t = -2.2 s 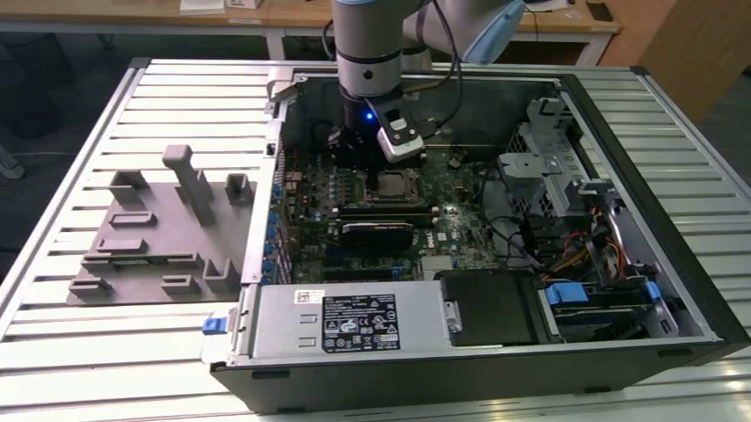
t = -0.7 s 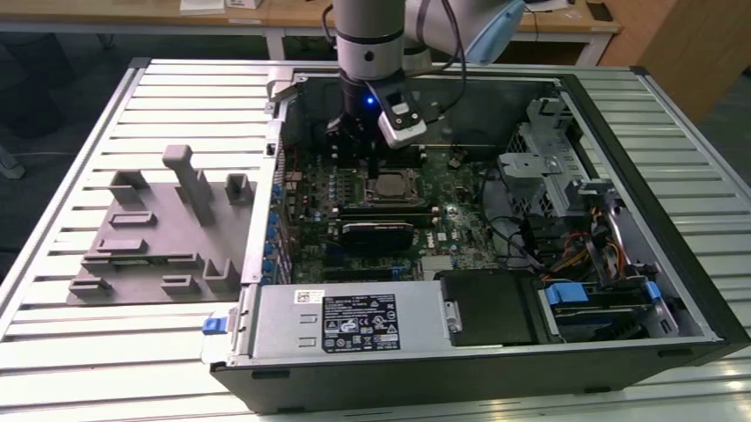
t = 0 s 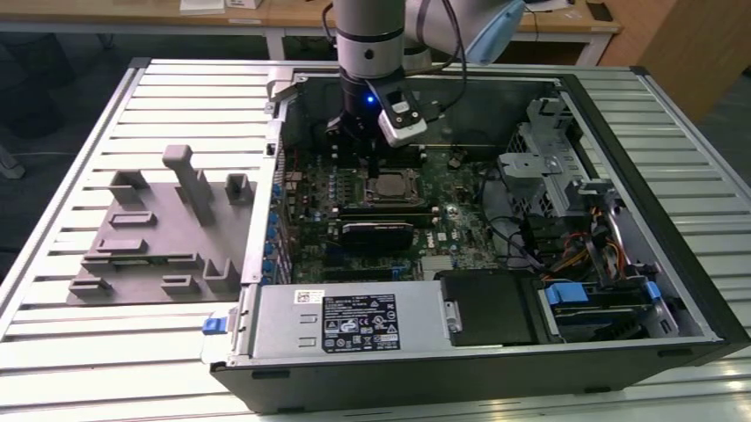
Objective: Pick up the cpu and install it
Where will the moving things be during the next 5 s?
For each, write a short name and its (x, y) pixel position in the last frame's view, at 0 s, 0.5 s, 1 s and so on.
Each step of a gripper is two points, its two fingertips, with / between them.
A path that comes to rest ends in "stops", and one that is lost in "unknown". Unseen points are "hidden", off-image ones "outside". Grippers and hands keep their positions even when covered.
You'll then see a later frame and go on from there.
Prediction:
gripper: (374, 174)/(374, 174) (377, 174)/(376, 174) (382, 174)/(382, 174) (388, 174)/(388, 174) (393, 174)/(393, 174) (396, 174)/(395, 174) (396, 171)/(396, 171) stops

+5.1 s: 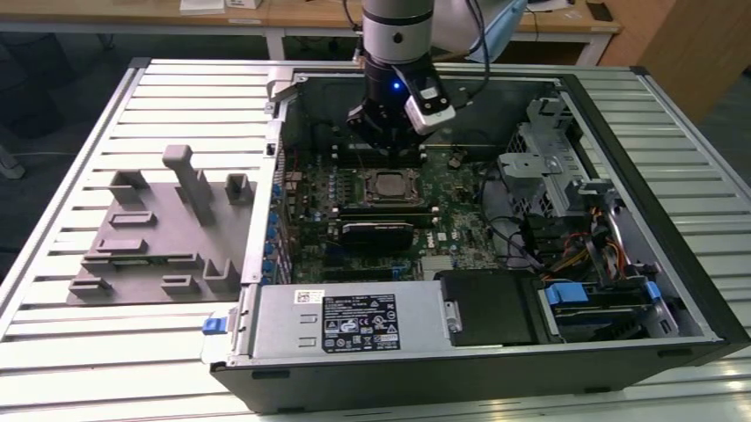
thin metal CPU socket lever: (385, 159) (383, 159) (381, 158) (379, 157) (376, 155) (373, 154) (369, 154) (365, 154) (364, 154) (362, 154) (357, 155)
gripper: (394, 166)/(394, 166) (392, 166)/(391, 166) (388, 166)/(388, 166) (385, 166)/(385, 166) (381, 166)/(380, 166) (375, 166)/(374, 166) (368, 166)/(368, 166) (366, 165)/(365, 165) (366, 163)/(365, 163) (363, 163)/(363, 163) (355, 163)/(355, 163)

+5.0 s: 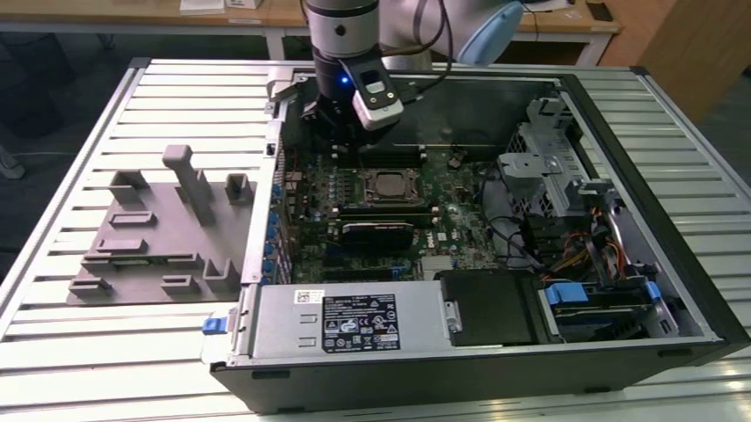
thin metal CPU socket lever: (357, 155) (355, 155) (353, 156) (354, 155) (355, 155) (356, 155) (360, 154) (367, 154) (377, 157) (386, 161) (386, 161)
gripper: (355, 163)/(355, 163) (351, 162)/(350, 162) (348, 156)/(348, 156) (347, 150)/(346, 150) (346, 144)/(346, 144) (346, 143)/(346, 143) (351, 143)/(351, 143) (362, 143)/(361, 143) (369, 143)/(368, 143) stops

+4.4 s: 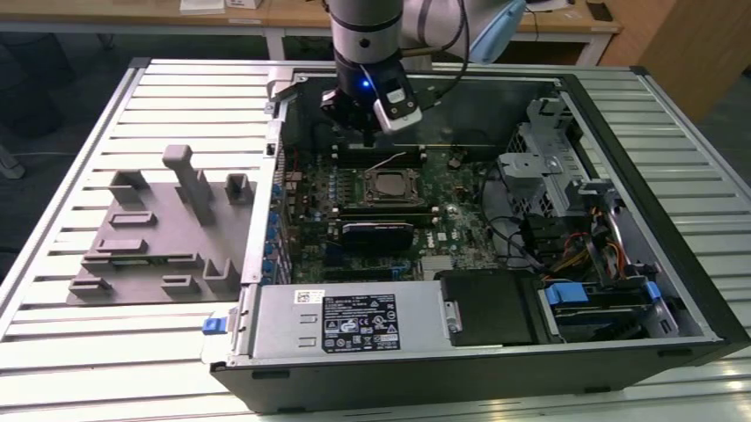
gripper: (370, 143)/(369, 143) (371, 143)/(370, 143) (373, 144)/(372, 144) (377, 147)/(376, 147) (380, 148)/(380, 148) (383, 150)/(383, 150) (385, 152)/(384, 152) (386, 154)/(385, 154) (388, 155)/(387, 155) stops

